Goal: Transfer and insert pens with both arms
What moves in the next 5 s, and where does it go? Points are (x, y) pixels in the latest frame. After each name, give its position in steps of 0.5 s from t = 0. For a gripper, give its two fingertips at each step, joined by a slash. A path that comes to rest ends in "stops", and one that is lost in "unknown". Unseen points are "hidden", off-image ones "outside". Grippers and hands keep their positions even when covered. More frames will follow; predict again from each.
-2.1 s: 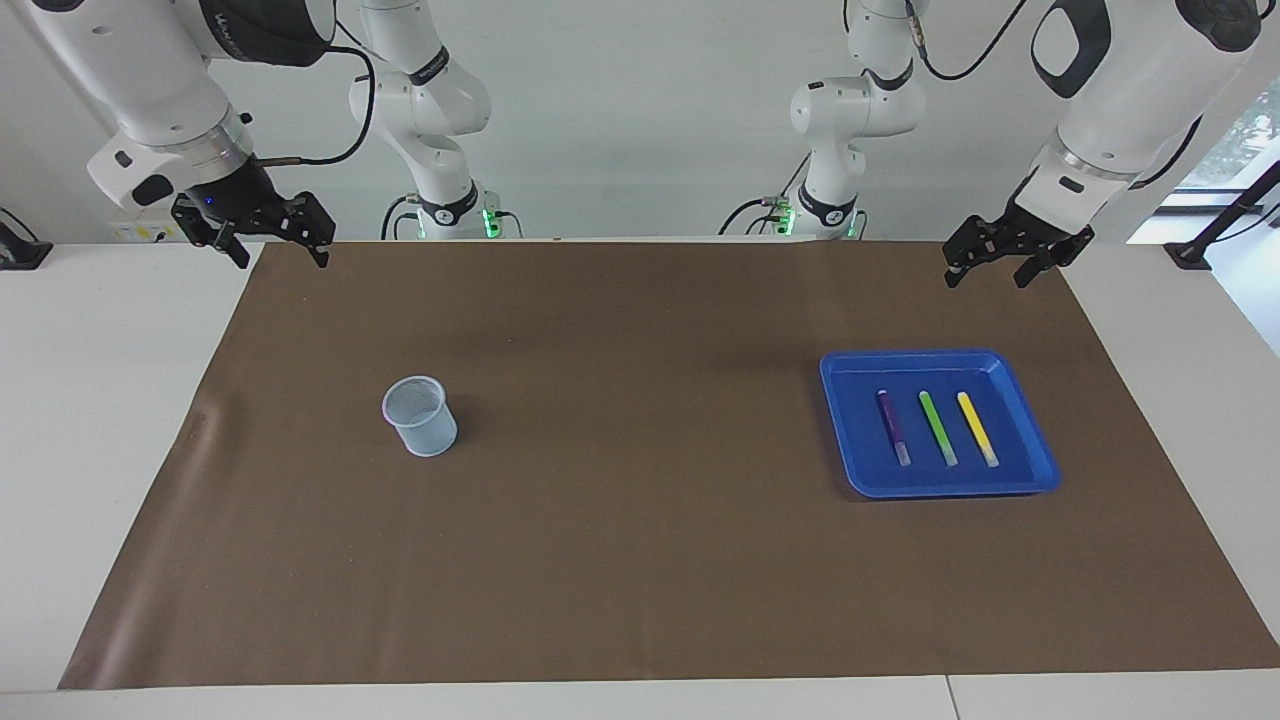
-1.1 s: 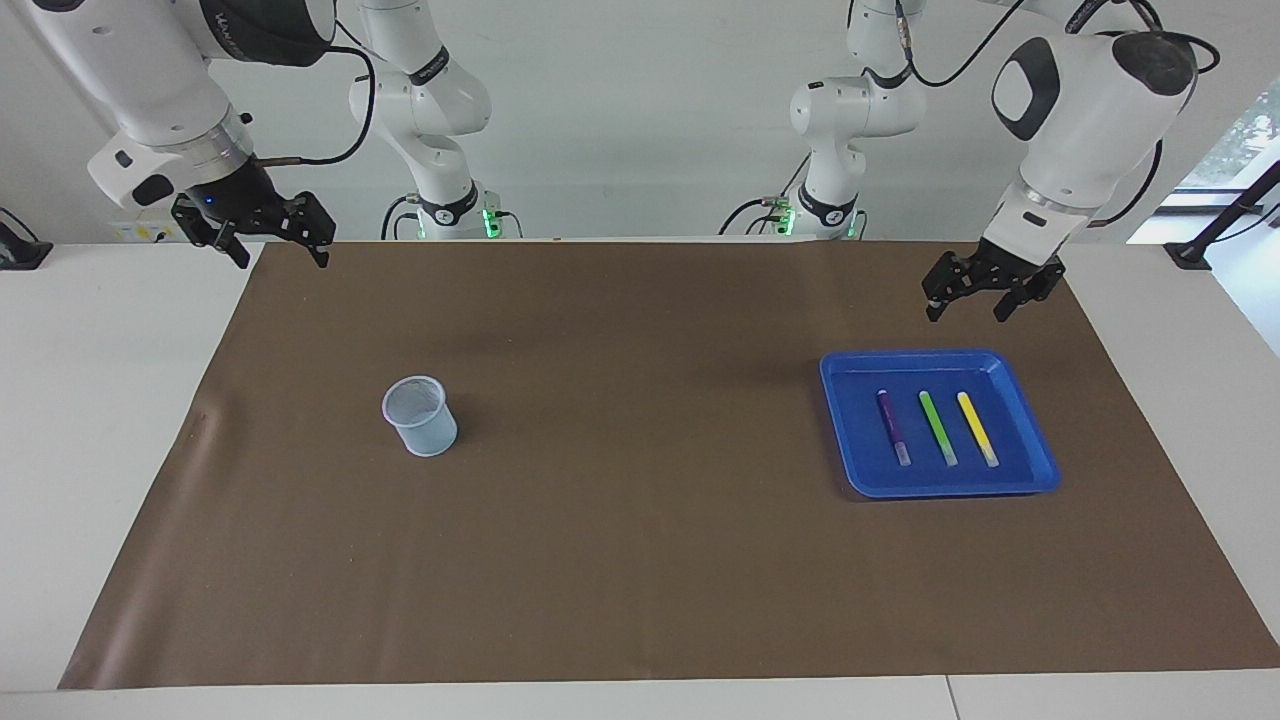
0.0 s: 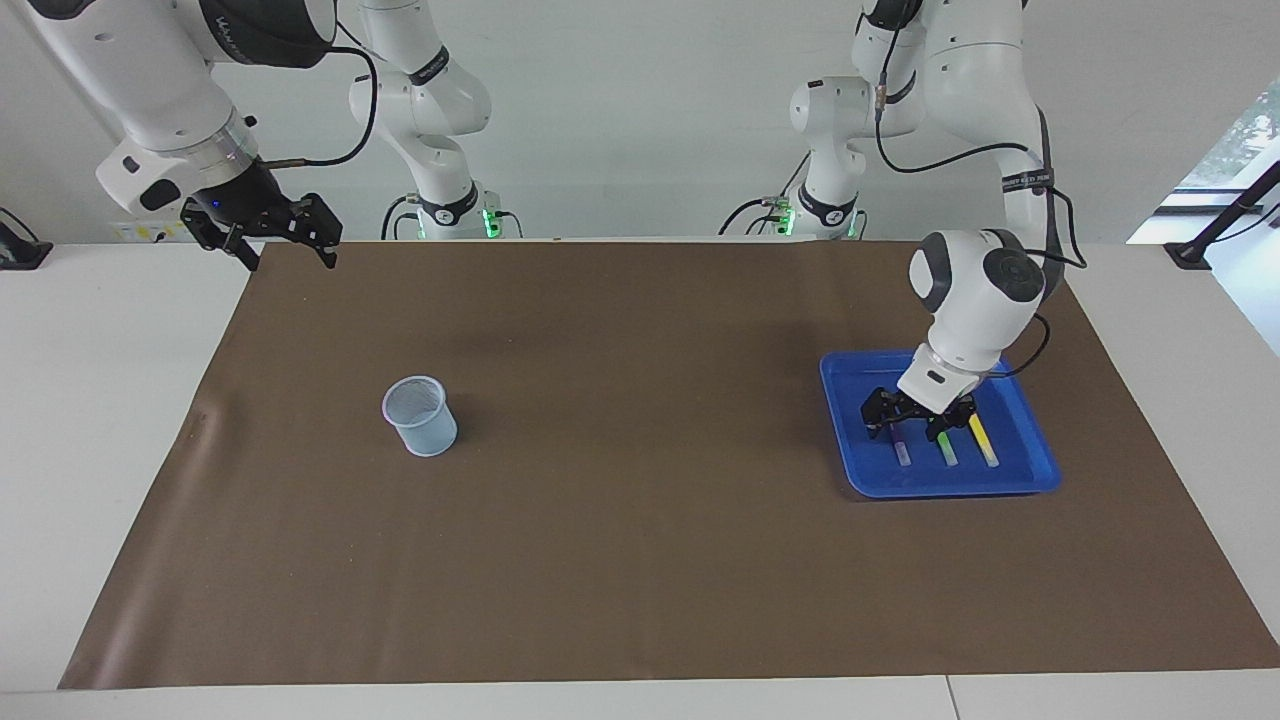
purple pen: (894, 428) (897, 427) (899, 427) (902, 426) (880, 401) (815, 392) (752, 377) (692, 349) (656, 322) stops
robot's left gripper: (873, 436)/(928, 438) (875, 448)/(926, 451) (894, 453)/(910, 453) (902, 451)/(912, 451) (895, 424)/(904, 422) (842, 415)/(845, 408) (777, 398)/(776, 389) (711, 366)/(710, 357) (681, 341)/(680, 332) stops
robot's right gripper: (257, 265)/(329, 262) (264, 267)/(336, 264) (293, 269)/(361, 261) (322, 270)/(386, 257) (366, 270)/(422, 251) (414, 267)/(457, 248) (488, 274)/(525, 249) (531, 302)/(569, 274) (582, 326)/(620, 302) (596, 320)/(631, 296) (605, 319)/(631, 303)

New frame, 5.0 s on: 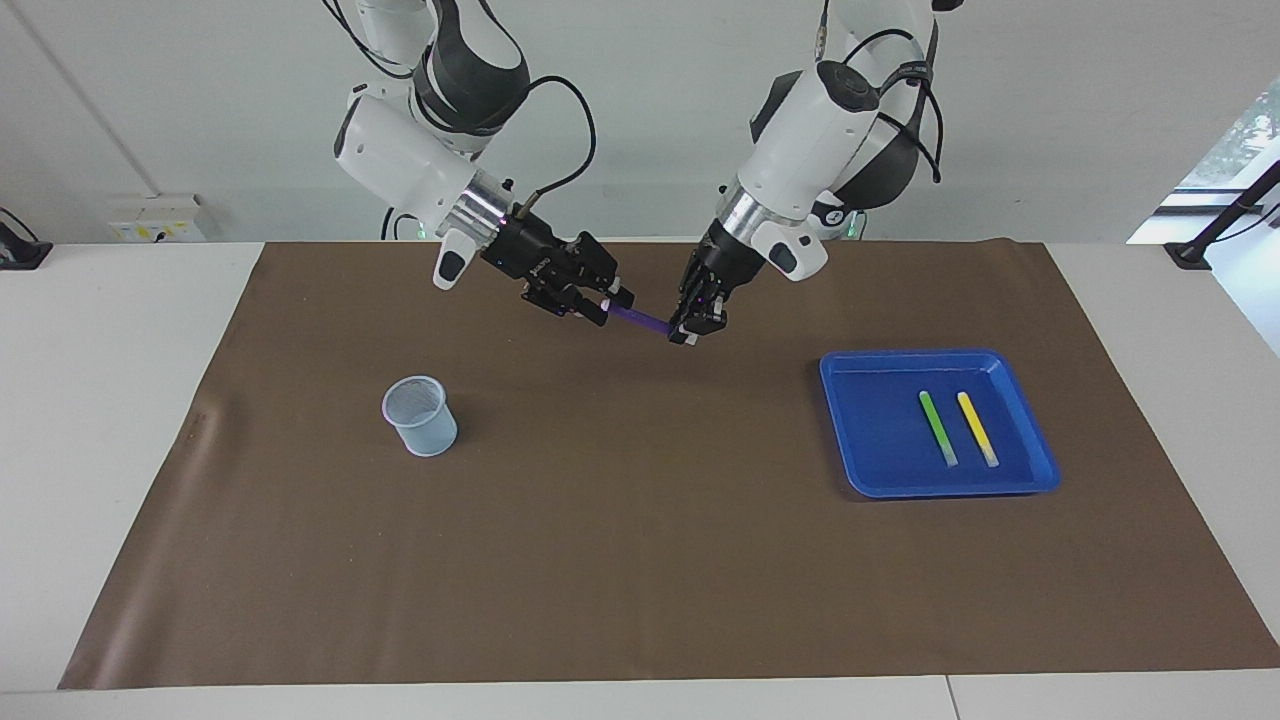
purple pen: (650, 322) (650, 322) (650, 322) (650, 322) (639, 323) (541, 321) (402, 333) (402, 378) (422, 405) (424, 408) (419, 415)
robot's left gripper: (675, 341)/(674, 332) (675, 341)/(674, 332) (675, 341)/(674, 333) (677, 343)/(676, 334) (677, 347)/(674, 327) (685, 355)/(677, 309) (741, 371)/(761, 336) (839, 377)/(890, 371) (938, 379)/(993, 387) (935, 422)/(987, 431) (916, 439)/(963, 441)
robot's right gripper: (605, 319)/(631, 303) (618, 315)/(637, 301) (617, 315)/(636, 303) (621, 316)/(629, 311) (621, 316)/(629, 310) (517, 309)/(527, 304) (368, 326)/(381, 321) (386, 370)/(399, 365) (368, 370)/(414, 355) (409, 295)/(470, 264) (467, 285)/(517, 263)

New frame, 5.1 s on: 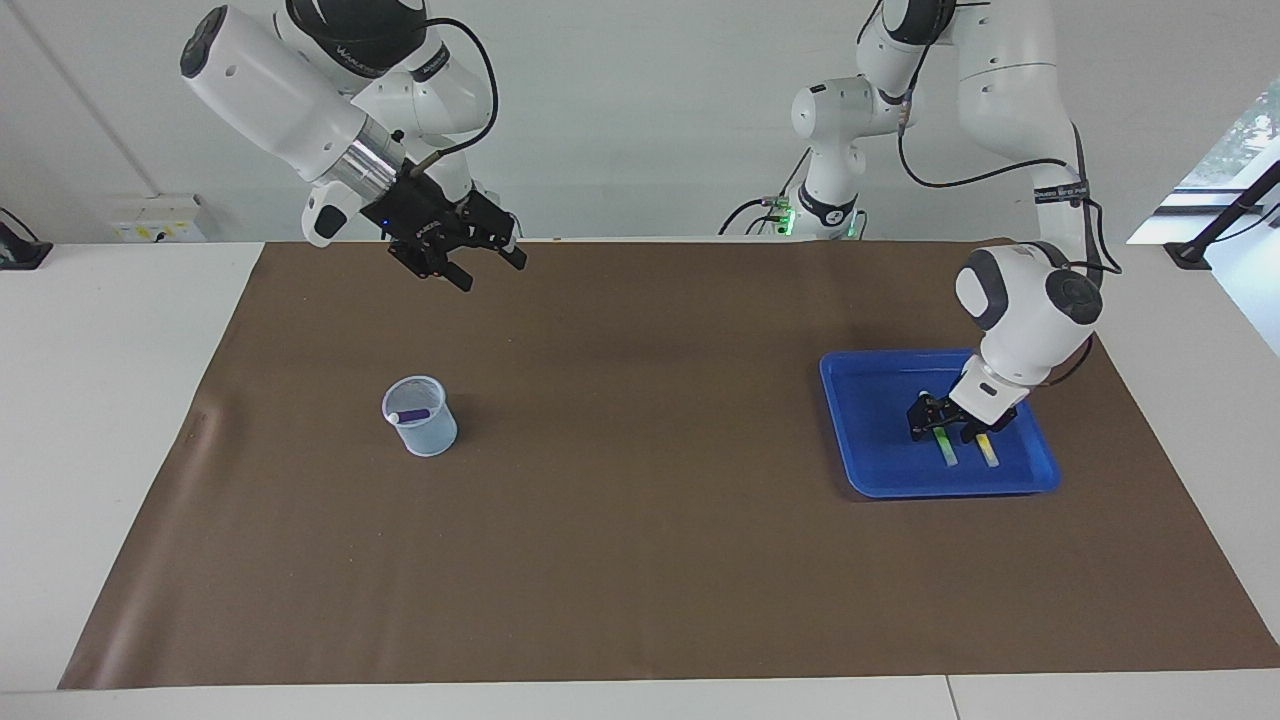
green pen: (938, 428) (938, 428) (928, 419) (881, 401) (806, 384) (724, 361) (680, 344) (660, 336) stops
robot's left gripper: (916, 439)/(963, 441) (935, 439)/(951, 439) (930, 435)/(939, 434) (887, 411)/(893, 406) (817, 400)/(818, 392) (730, 374)/(730, 367) (677, 354)/(677, 346) stops
robot's right gripper: (472, 285)/(522, 264) (501, 286)/(549, 269) (500, 286)/(548, 269) (500, 286)/(548, 269) (519, 297)/(562, 276) (593, 307)/(631, 280) (619, 331)/(660, 308) (623, 333)/(662, 311) (630, 332)/(659, 314) (632, 335)/(643, 329) (634, 334)/(643, 329)

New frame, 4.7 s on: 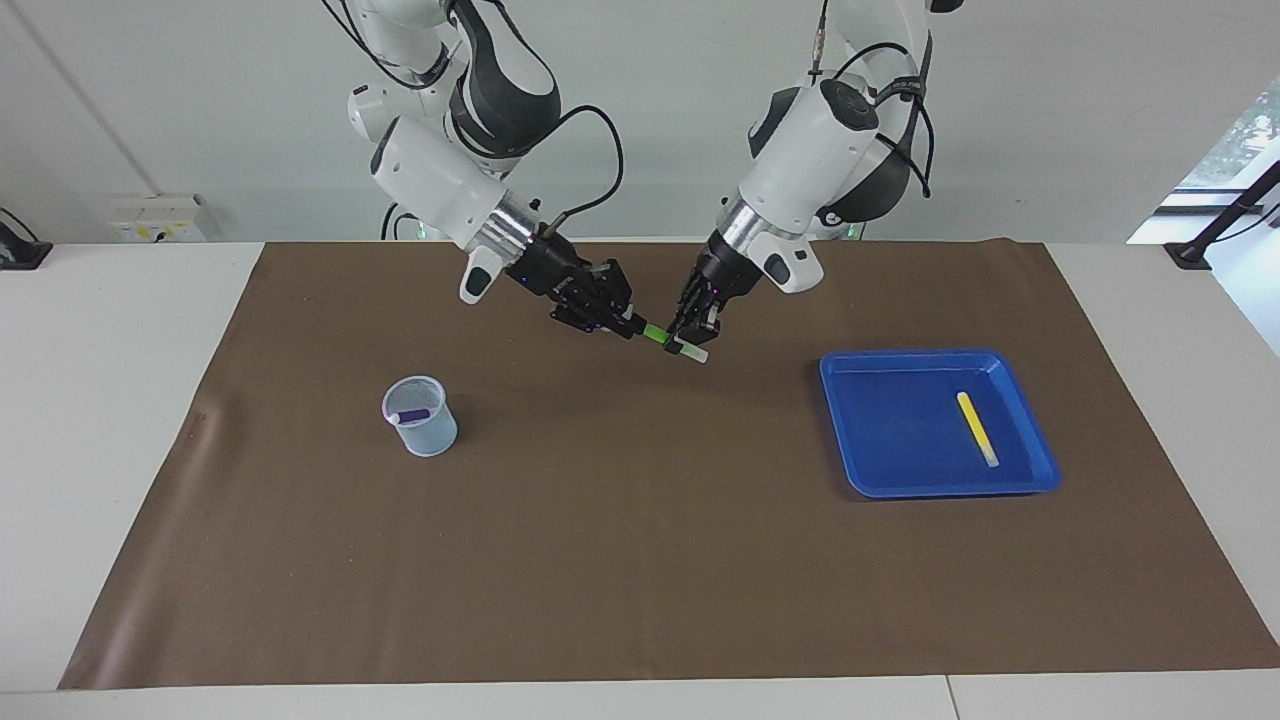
green pen: (662, 338) (659, 338) (577, 335) (495, 332) (410, 357) (408, 387) (415, 398) stops
yellow pen: (978, 428) (978, 428) (978, 428) (978, 428) (978, 428) (978, 428) (978, 428) (978, 428) (976, 427) (963, 421) (906, 410)
robot's left gripper: (670, 350)/(670, 343) (670, 351)/(670, 342) (682, 368)/(691, 330) (750, 392)/(771, 362) (888, 410)/(927, 398) (954, 404)/(1008, 404) (954, 435)/(1007, 435) (962, 442)/(1011, 441) (978, 446)/(987, 445) (968, 439)/(976, 436) (921, 427)/(924, 421)
robot's right gripper: (634, 334)/(643, 329) (634, 333)/(643, 328) (609, 329)/(619, 324) (487, 328)/(500, 323) (372, 358)/(387, 353) (391, 381)/(404, 377) (370, 375)/(420, 356) (419, 344)/(474, 310) (475, 315)/(512, 281) (448, 299)/(475, 267) (488, 294)/(517, 261)

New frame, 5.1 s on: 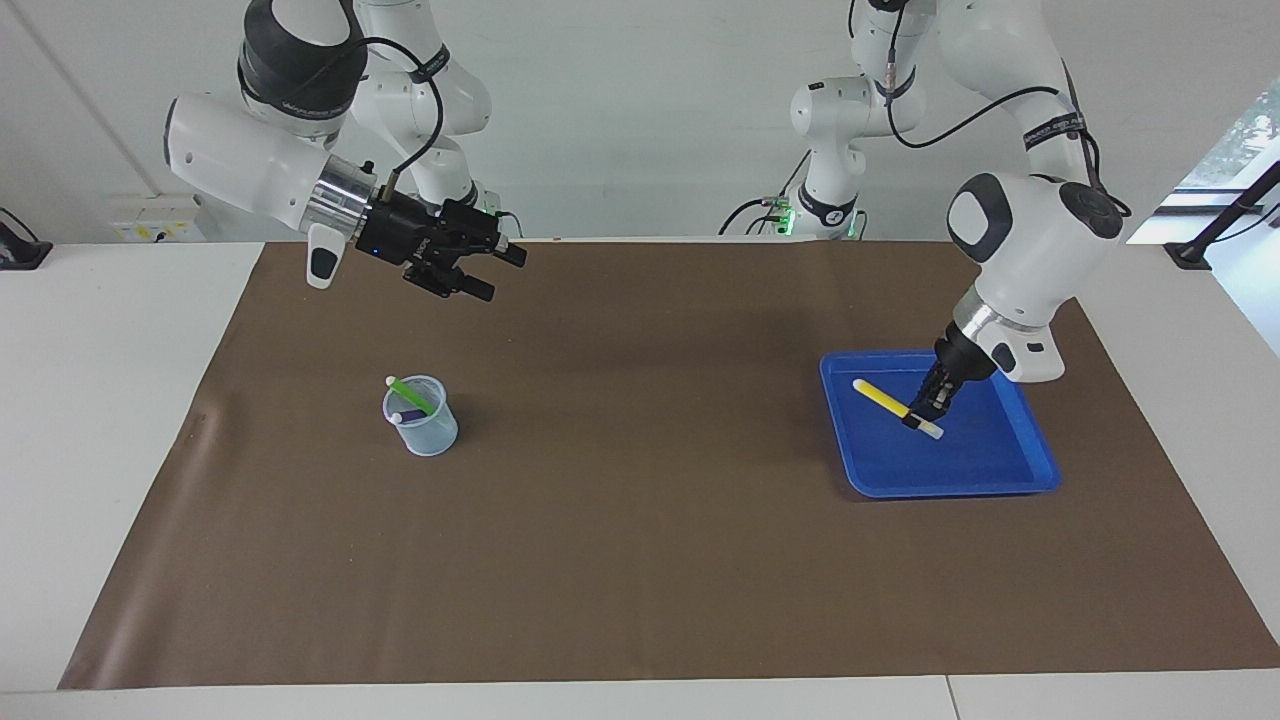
yellow pen: (898, 408) (814, 390) (736, 358) (671, 336) (656, 330) (656, 330) (654, 330) (583, 336) (471, 332) (420, 362) (415, 386)
robot's left gripper: (910, 425)/(913, 418) (832, 405)/(830, 396) (752, 373)/(749, 364) (687, 351)/(685, 343) (672, 345)/(671, 337) (670, 345)/(668, 337) (670, 345)/(668, 337) (686, 357)/(692, 321) (803, 390)/(828, 361) (885, 390)/(931, 374) (974, 314)/(1032, 309)
robot's right gripper: (494, 293)/(524, 261) (520, 296)/(553, 265) (559, 316)/(597, 286) (601, 325)/(641, 299) (608, 328)/(636, 310) (624, 323)/(638, 314) (627, 321)/(636, 316) (580, 329)/(590, 324) (420, 320)/(434, 315) (385, 363)/(398, 358) (375, 365)/(416, 350)

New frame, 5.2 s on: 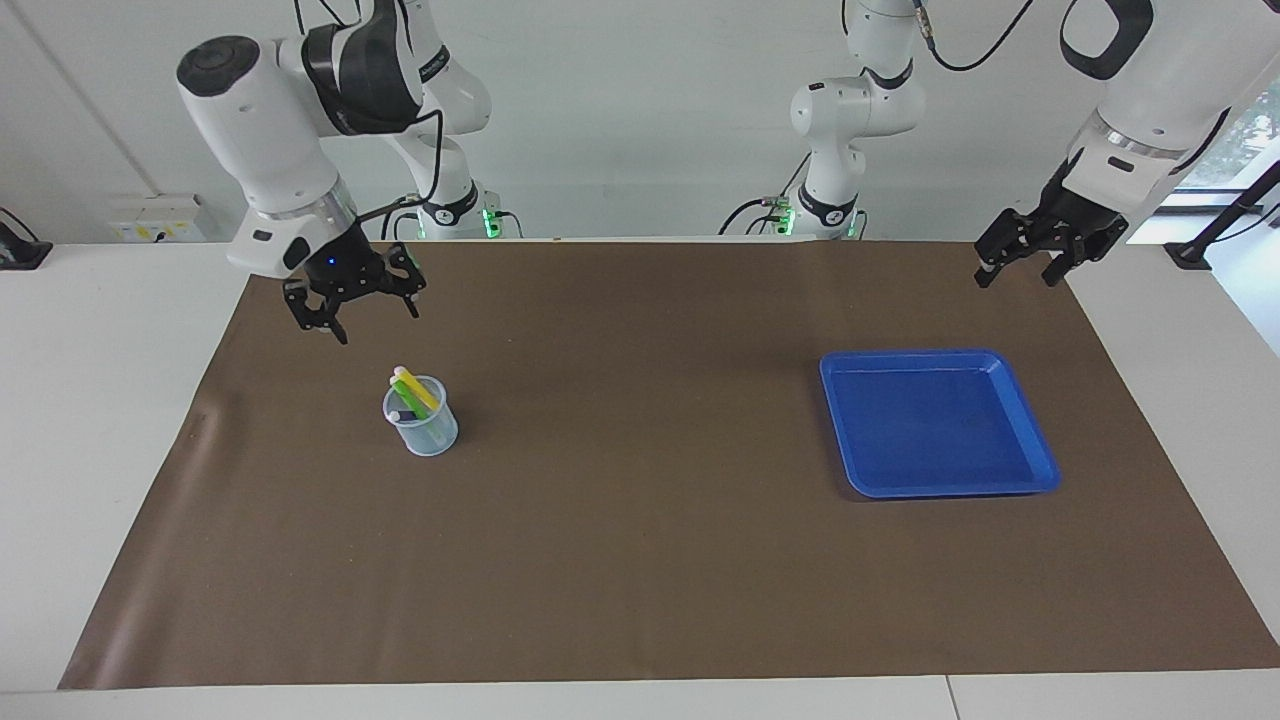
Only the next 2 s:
robot's left gripper: (984, 283)/(1047, 281) (974, 242)/(1042, 245) (970, 247)/(1038, 250) stops
robot's right gripper: (348, 339)/(411, 316) (262, 264)/(338, 245) (241, 262)/(319, 248) (247, 261)/(324, 252) (249, 269)/(325, 260)

